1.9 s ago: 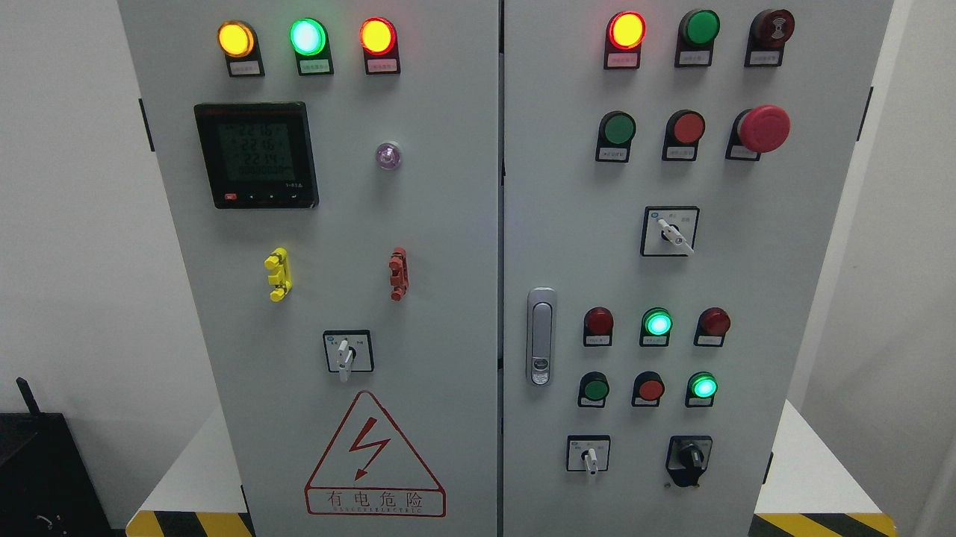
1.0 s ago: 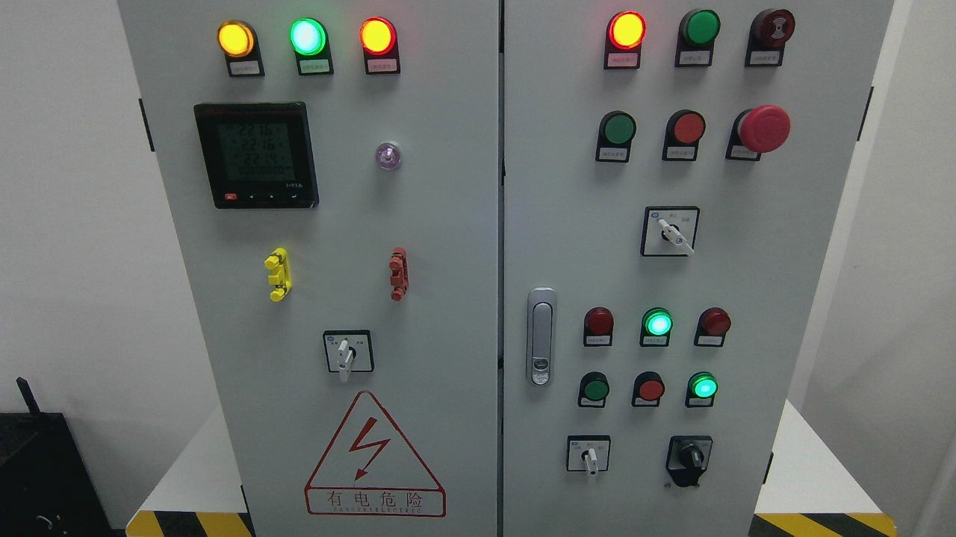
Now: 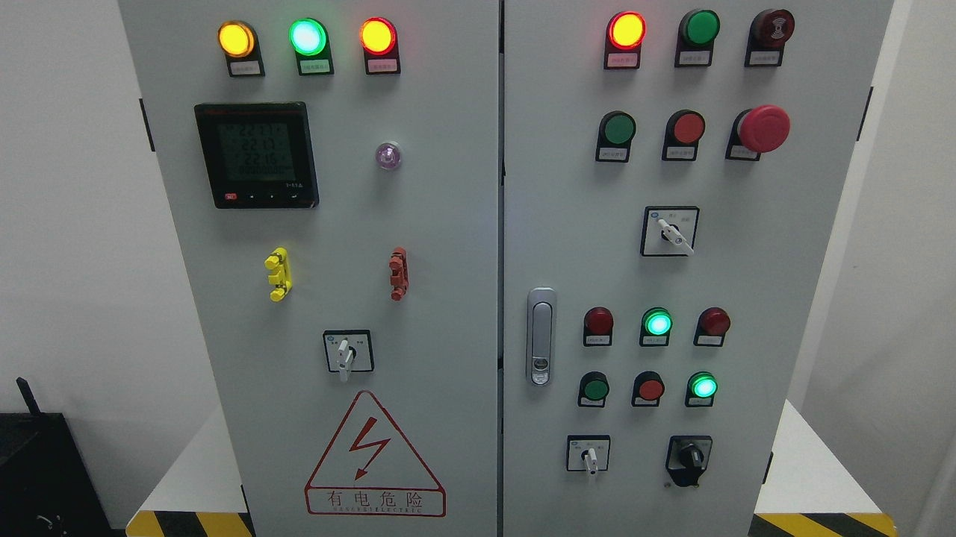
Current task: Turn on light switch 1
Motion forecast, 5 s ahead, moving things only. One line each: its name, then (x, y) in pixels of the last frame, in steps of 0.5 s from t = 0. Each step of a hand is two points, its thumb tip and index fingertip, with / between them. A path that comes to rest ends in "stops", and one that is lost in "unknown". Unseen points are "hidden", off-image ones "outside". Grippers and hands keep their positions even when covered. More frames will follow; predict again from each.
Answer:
grey robot hand: outside outside outside outside outside outside (321, 535)/(326, 525) (330, 510)/(331, 501) (342, 477)/(337, 470) (353, 445)/(344, 440) (353, 423)/(339, 418)

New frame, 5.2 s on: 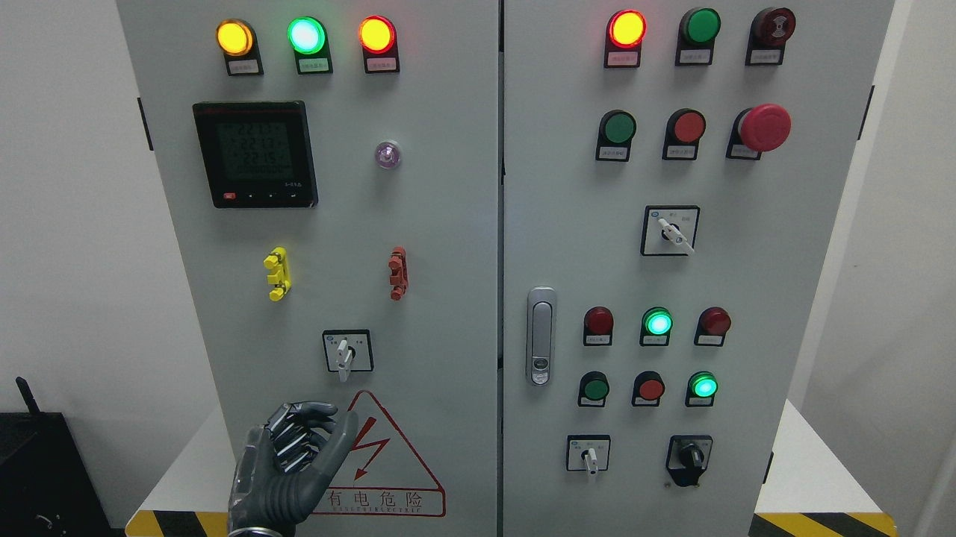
grey robot hand: (351, 415)/(336, 410) (345, 397)/(329, 396) (345, 388)/(329, 388) (345, 381)/(331, 382) (345, 372)/(335, 377) (347, 368)/(335, 374) (349, 365)/(336, 373) (346, 364)/(334, 371) (342, 362)/(330, 371) (346, 360)/(332, 370) (354, 359)/(338, 368)

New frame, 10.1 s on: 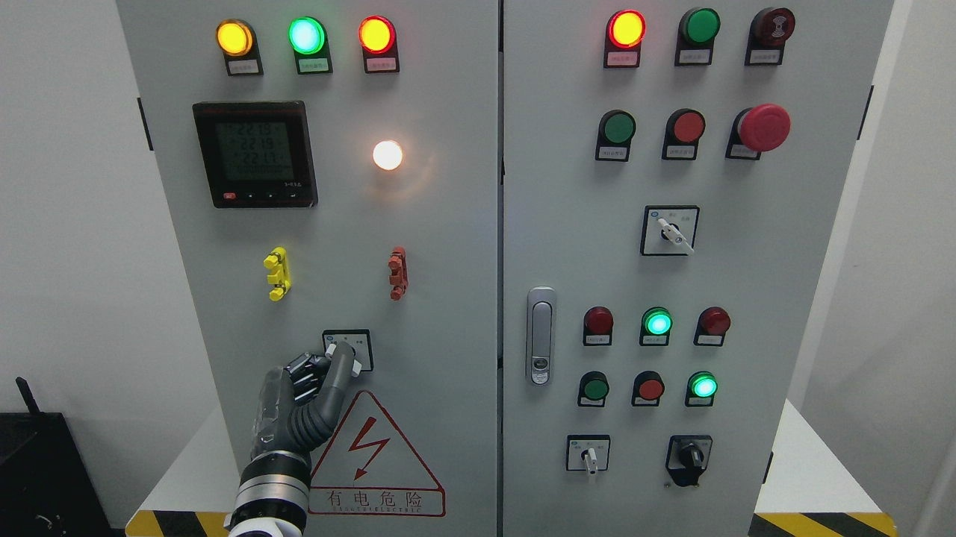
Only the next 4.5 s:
grey robot hand: (344, 345)/(330, 361) (348, 344)/(331, 362) (352, 343)/(332, 362) (352, 346)/(332, 367) (340, 362)/(321, 383) (315, 459)/(318, 463) outside outside outside outside

